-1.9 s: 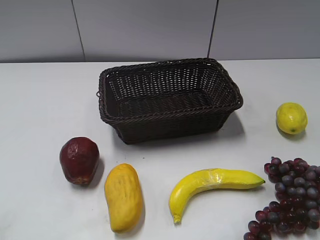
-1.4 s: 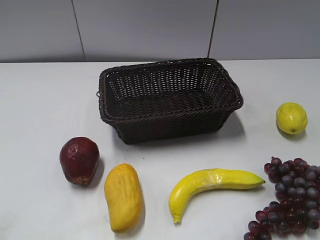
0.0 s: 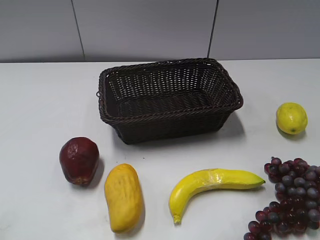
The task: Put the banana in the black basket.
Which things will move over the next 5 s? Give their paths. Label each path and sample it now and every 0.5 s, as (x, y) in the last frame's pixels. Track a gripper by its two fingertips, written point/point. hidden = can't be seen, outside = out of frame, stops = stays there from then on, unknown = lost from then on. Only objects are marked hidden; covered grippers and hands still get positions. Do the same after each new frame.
yellow banana: (210, 184) (210, 184) (210, 184) (210, 184) (210, 184) (210, 183) (211, 181) (208, 157) (192, 111) (171, 71) (161, 79)
robot's right gripper: outside (277, 149)/(291, 115) (240, 178)/(241, 144) (231, 192)/(223, 160) (225, 195)/(218, 164) (221, 187)/(218, 170) (222, 185)/(219, 169) (224, 163)/(221, 146) (212, 120)/(211, 104) (187, 75)/(188, 59) (170, 85)/(171, 72)

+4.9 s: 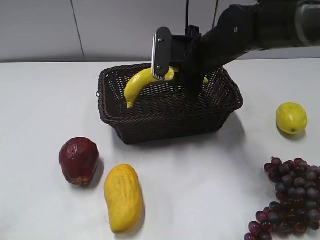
yellow banana: (162, 79) (161, 83) (168, 96) (171, 100) stops
robot's right gripper: (171, 83)/(172, 69) (169, 87)/(171, 67) (166, 69)/(178, 50) (238, 49)/(261, 46) (304, 66)/outside outside outside outside stops

